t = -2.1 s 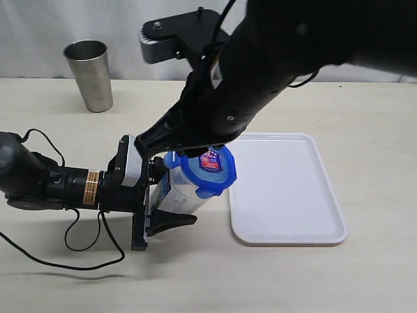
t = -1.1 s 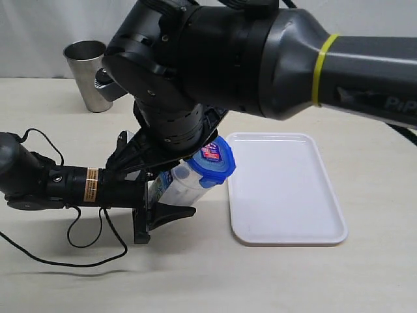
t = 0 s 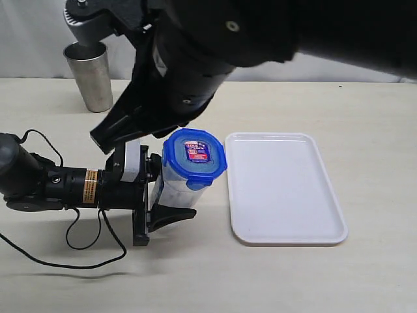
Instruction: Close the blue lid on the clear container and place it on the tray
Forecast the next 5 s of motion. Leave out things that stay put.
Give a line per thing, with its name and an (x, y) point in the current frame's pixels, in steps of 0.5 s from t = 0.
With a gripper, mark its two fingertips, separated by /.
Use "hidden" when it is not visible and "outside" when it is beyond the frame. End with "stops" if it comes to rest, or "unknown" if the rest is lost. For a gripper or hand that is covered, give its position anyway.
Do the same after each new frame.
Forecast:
clear container with blue lid: (189, 173) (189, 173) (189, 175) (185, 173) (175, 173) (175, 171) (175, 169) (170, 151) stops
robot's left gripper: (193, 176)/(197, 212) (193, 175)/(197, 212) (194, 180)/(196, 218) (193, 176)/(197, 212) (193, 174)/(197, 209) (192, 170)/(198, 205) (191, 168)/(198, 202) (184, 149)/(197, 179) stops
robot's right gripper: (157, 109)/(179, 95) (223, 114)/(226, 112) (257, 124)/(259, 124) (222, 157)/(225, 156) (228, 149)/(231, 148) (310, 96)/(313, 95) outside outside outside outside outside

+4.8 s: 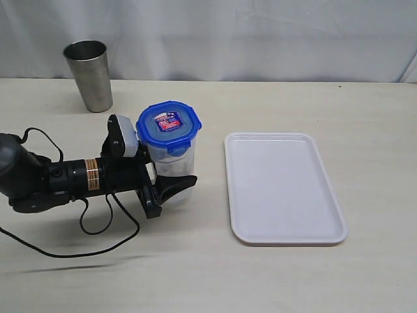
clear container with blue lid: (170, 151) (170, 151) (170, 151) (170, 151) (170, 151) (170, 151) (175, 146) (203, 120) (223, 115) (237, 134) (220, 140)
robot's left gripper: (184, 149)/(197, 179) (184, 149)/(197, 179) (184, 149)/(197, 179) (184, 149)/(197, 179) (184, 149)/(197, 179) (184, 149)/(197, 179) (184, 144)/(197, 173) (190, 120)/(209, 149) (217, 99)/(233, 134) (218, 111)/(214, 149) (220, 120)/(203, 151)

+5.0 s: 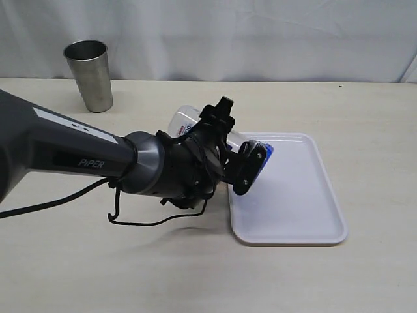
clear container with blue lid: (220, 140) (225, 133) (233, 132) (220, 119) (242, 137) (295, 153) (319, 149) (307, 135) (301, 130) (312, 140) (323, 151)
robot's left gripper: (220, 120)/(203, 151) (226, 111)/(209, 142) (241, 114)/(220, 145) (217, 91)/(191, 120) (229, 103)/(206, 133) (285, 144)/(287, 184) (313, 152)/(330, 188) (313, 154)/(331, 186) (296, 143)/(316, 170) (314, 145)/(335, 171) (321, 155)/(341, 184)

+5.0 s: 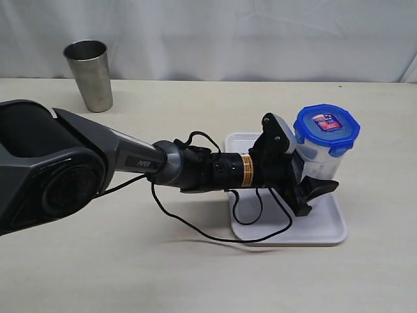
clear container with blue lid: (323, 151) (323, 155) (322, 156) (322, 156) (322, 155) (317, 155) stops
robot's left gripper: (321, 155)/(341, 184) (319, 159)/(339, 191) (313, 159)/(336, 194) (312, 166)/(333, 202) (309, 155)/(331, 192) (288, 164)/(308, 198) (265, 154)/(284, 189) (262, 155)/(269, 168) (232, 144)/(232, 144) (194, 137)/(194, 137) (144, 140)/(144, 140)

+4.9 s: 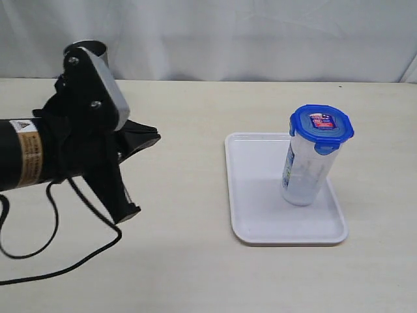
robot's left gripper: (156, 136)/(156, 136) (93, 136)/(93, 136) (15, 98)/(15, 98) (15, 98)/(15, 98) outside outside outside outside outside outside outside

